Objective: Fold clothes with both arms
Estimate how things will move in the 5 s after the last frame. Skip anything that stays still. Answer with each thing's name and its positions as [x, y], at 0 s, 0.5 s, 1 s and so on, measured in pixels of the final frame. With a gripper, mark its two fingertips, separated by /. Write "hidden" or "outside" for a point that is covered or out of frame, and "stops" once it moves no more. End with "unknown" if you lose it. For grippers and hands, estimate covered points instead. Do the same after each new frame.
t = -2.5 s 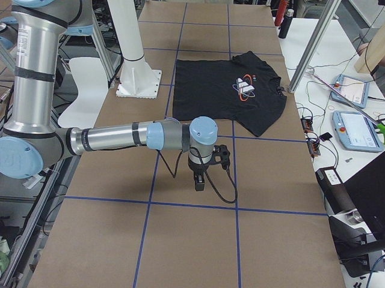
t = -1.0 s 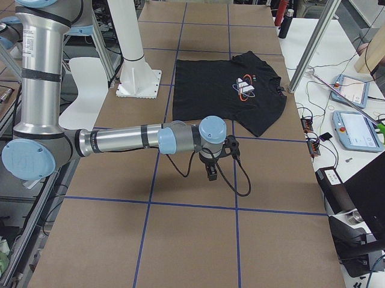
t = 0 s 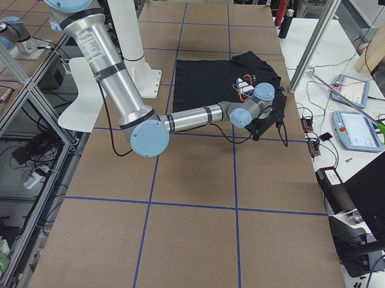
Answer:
robot's left gripper: outside outside outside outside outside outside outside outside outside outside [228, 7]/[223, 10]
robot's right gripper: [257, 126]/[255, 140] [263, 123]/[258, 135] [262, 126]/[257, 136] [261, 129]/[257, 138] [261, 131]/[257, 139] [260, 134]/[259, 136] [258, 124]/[258, 124] [255, 106]/[255, 106] [260, 98]/[260, 98] [261, 96]/[261, 97] [256, 90]/[251, 100]

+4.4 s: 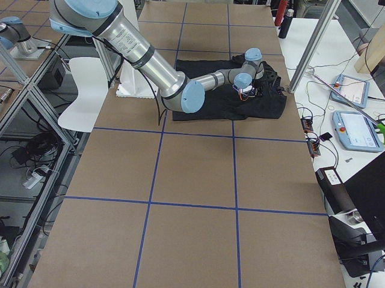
robot's left gripper: outside [227, 4]/[222, 7] [234, 23]/[230, 26] [248, 34]/[245, 38] [248, 45]/[248, 48] [248, 49]/[249, 51] [251, 50]/[251, 52] [250, 51]/[251, 53] [250, 52]/[250, 54] [252, 52]/[252, 52] [255, 56]/[255, 56]
robot's right gripper: [261, 96]/[261, 97] [257, 91]/[254, 99] [243, 86]/[238, 99] [231, 84]/[226, 98] [230, 87]/[225, 100] [231, 90]/[225, 103] [231, 92]/[225, 106] stops

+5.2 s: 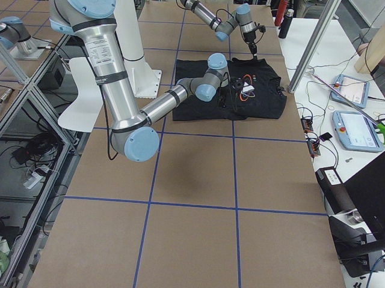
robot's left gripper: [255, 61]/[255, 61] [253, 65]/[254, 66] [246, 59]/[249, 60] [240, 53]/[242, 53] [240, 52]/[242, 52] [240, 52]/[241, 52] [239, 52]/[241, 52] [239, 52]/[241, 52] [236, 49]/[238, 49] [217, 45]/[218, 45] [189, 50]/[191, 51]
robot's right gripper: [230, 94]/[225, 107] [230, 93]/[224, 106] [220, 96]/[213, 109] [192, 110]/[182, 120] [179, 112]/[169, 121] [176, 116]/[167, 124] [175, 117]/[168, 124] [173, 119]/[172, 121] [175, 116]/[175, 116] [169, 116]/[169, 116] [162, 116]/[162, 116]

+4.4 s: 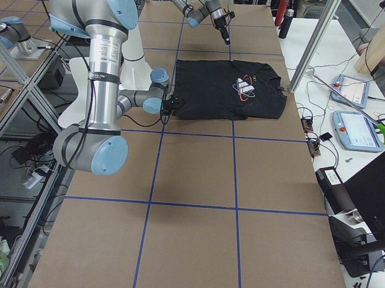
black printed T-shirt: [228, 90] [225, 91] [223, 93] [221, 94] [221, 94] [221, 94] [221, 94] [221, 93] [219, 92] [218, 90] [223, 90]
robot's left gripper: [221, 44]/[223, 45] [192, 49]/[195, 50] [176, 55]/[179, 58] [172, 58]/[174, 61] [172, 60]/[174, 62] [172, 61]/[174, 63] [172, 61]/[173, 63] [172, 59]/[172, 59] [169, 46]/[169, 46] [170, 45]/[170, 45] [188, 39]/[188, 39]
robot's right gripper: [171, 115]/[171, 115] [163, 116]/[163, 116] [161, 115]/[161, 115] [161, 114]/[161, 114] [161, 113]/[161, 113] [161, 113]/[161, 113] [161, 113]/[161, 113] [161, 111]/[161, 111] [158, 107]/[158, 107] [163, 103]/[163, 103] [183, 102]/[183, 102]

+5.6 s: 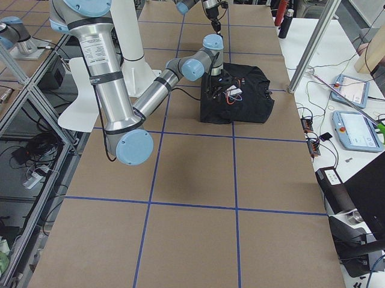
black printed T-shirt: [233, 91] [238, 91] [242, 92] stops
robot's left gripper: [219, 38]/[219, 38] [238, 40]/[238, 40] [248, 45]/[248, 45] [252, 49]/[253, 49] stops
robot's right gripper: [216, 100]/[216, 100] [235, 108]/[235, 108] [248, 114]/[248, 114] [254, 114]/[254, 114] [257, 111]/[257, 112] [259, 100]/[251, 107] [233, 102]/[225, 112] [223, 106]/[215, 116] [222, 111]/[214, 120] [219, 115]/[217, 117] [216, 111]/[216, 111]

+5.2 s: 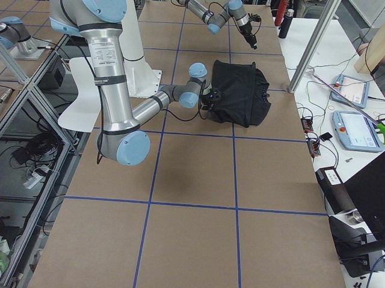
black printed T-shirt: [239, 94] [211, 100] [202, 101] [195, 102] [188, 102] [188, 102] [188, 102] [188, 102] [198, 99] [209, 95] [217, 93]
robot's left gripper: [252, 48]/[255, 49] [248, 45]/[250, 46] [239, 44]/[241, 44] [225, 51]/[228, 52] [213, 62]/[215, 64] [206, 67]/[208, 69] [204, 69]/[206, 71] [205, 70]/[205, 70] [207, 69]/[207, 69] [228, 63]/[228, 63] [255, 67]/[255, 67]
robot's right gripper: [209, 108]/[208, 108] [172, 99]/[172, 99] [147, 93]/[146, 94] [165, 90]/[158, 97] [191, 84]/[180, 94] [203, 83]/[191, 93] [204, 84]/[193, 94] [205, 84]/[193, 94] stops

